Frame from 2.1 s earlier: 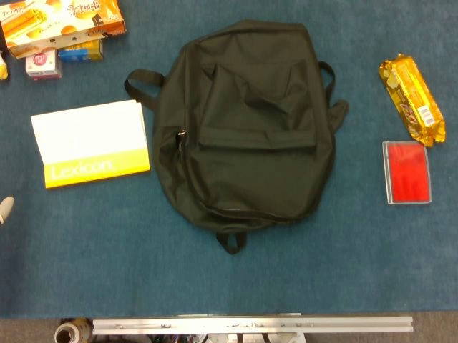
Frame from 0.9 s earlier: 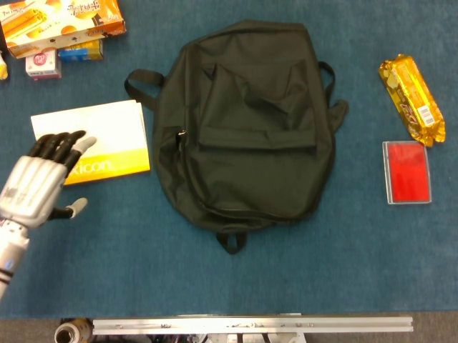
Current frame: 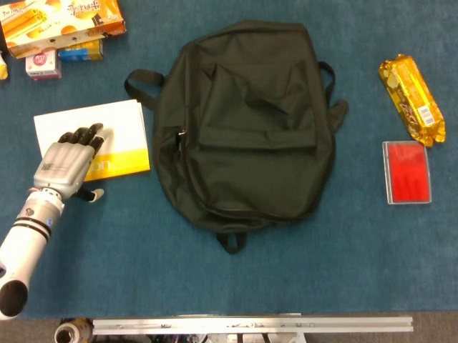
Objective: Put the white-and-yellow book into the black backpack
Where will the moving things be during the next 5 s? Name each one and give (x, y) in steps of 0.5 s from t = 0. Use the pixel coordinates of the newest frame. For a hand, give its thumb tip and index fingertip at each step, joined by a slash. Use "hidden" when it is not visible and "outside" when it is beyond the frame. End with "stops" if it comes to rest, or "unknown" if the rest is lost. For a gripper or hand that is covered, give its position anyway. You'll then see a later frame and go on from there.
white-and-yellow book: (93, 143) (94, 142) (94, 141) (93, 132) (93, 114) (92, 101) (92, 100) (85, 100) (75, 92) (88, 102) (105, 125)
left robot hand: (102, 191)/(110, 130) (103, 184)/(110, 124) (103, 181)/(108, 121) (99, 167)/(102, 117) (91, 143)/(93, 110) (85, 125)/(85, 106) (84, 121)/(83, 112) (81, 123)/(79, 114) (76, 119)/(72, 110) (81, 135)/(78, 125) (91, 161)/(88, 150)

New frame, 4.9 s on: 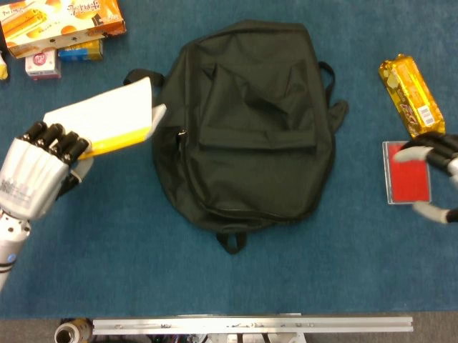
white-and-yellow book: (104, 121) (106, 139) (107, 146) (109, 148) (108, 148) (108, 147) (105, 148) stops
left robot hand: (90, 157)/(88, 146) (92, 177)/(90, 166) (94, 183)/(92, 172) (96, 184)/(94, 173) (94, 184)/(92, 173) (94, 184)/(92, 172) (90, 185)/(88, 174) stops
right robot hand: (415, 206)/(395, 158) (343, 227)/(313, 185) (306, 229)/(276, 192) (285, 229)/(255, 194) (278, 222)/(252, 185) (278, 197)/(257, 169) (285, 187)/(266, 162) (298, 187)/(279, 156) (303, 183)/(283, 150) (298, 171)/(284, 150) (296, 148)/(288, 138)

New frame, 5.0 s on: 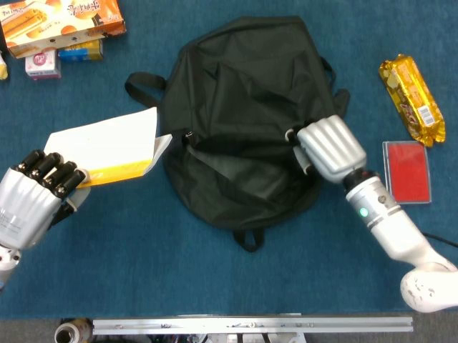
white-and-yellow book: (104, 149) (119, 152) (152, 165) (185, 164) (212, 167) (223, 164) (219, 156) (212, 157) (211, 143) (214, 143) (228, 144)
black backpack: (250, 123) (248, 123) (244, 122) (235, 124) (230, 126) stops
left robot hand: (88, 186)/(86, 175) (98, 189)/(96, 178) (128, 197)/(127, 186) (159, 196)/(161, 188) (188, 199)/(193, 192) (204, 193)/(214, 189) (194, 176)/(205, 170) (187, 168)/(195, 160) (188, 156)/(194, 143) (195, 157)/(203, 145) (210, 154)/(219, 141)
right robot hand: (296, 148)/(288, 138) (299, 111)/(294, 99) (274, 86)/(268, 73) (248, 82)/(243, 68) (237, 77)/(233, 62) (233, 77)/(230, 62) (234, 78)/(231, 63) (231, 81)/(229, 66) (232, 79)/(230, 64) (228, 82)/(225, 66) (228, 81)/(225, 65)

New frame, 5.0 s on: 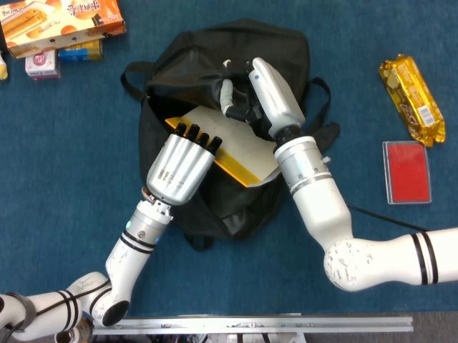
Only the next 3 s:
white-and-yellow book: (228, 144) (223, 145) (220, 151) (219, 157) (218, 157) (215, 154) (214, 154)
left robot hand: (210, 154)/(219, 141) (205, 156)/(212, 140) (187, 159)/(197, 132) (148, 163)/(162, 123) (113, 167)/(124, 115) (98, 161)/(103, 107) (90, 159)/(94, 104)
right robot hand: (228, 81)/(225, 65) (230, 80)/(228, 64) (234, 78)/(233, 62) (240, 80)/(239, 63) (240, 100)/(238, 67) (243, 143)/(240, 54) (279, 131)/(273, 53)

